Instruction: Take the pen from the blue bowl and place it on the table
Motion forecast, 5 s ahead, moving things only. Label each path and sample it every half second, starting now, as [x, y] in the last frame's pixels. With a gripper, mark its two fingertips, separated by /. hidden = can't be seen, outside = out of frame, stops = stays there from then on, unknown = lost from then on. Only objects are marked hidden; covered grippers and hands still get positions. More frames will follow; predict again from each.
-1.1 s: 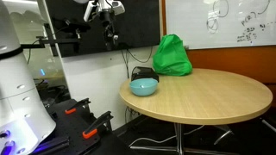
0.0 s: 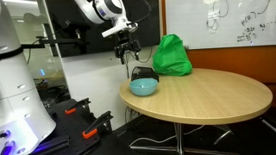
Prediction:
white pen: [143, 89] [143, 89] [143, 89] [143, 89] [144, 89] [144, 85] [143, 76] [152, 76] [157, 86] [158, 95] [162, 99]
gripper: [138, 60]/[124, 64] [144, 71]/[131, 74] [146, 80]/[134, 82] [146, 86]/[138, 88] [145, 89]/[142, 90] [144, 87]/[143, 87] [142, 75]/[141, 75] [156, 77]/[153, 77] [161, 87]/[158, 87] [164, 97]/[163, 97] [166, 101]/[164, 98]

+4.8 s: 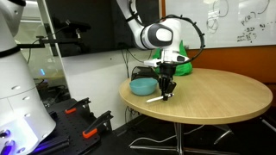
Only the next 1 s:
white pen: [160, 98] [164, 100] [168, 102]
gripper: [165, 100]/[163, 99] [169, 99]/[167, 95] [168, 94]/[169, 90]

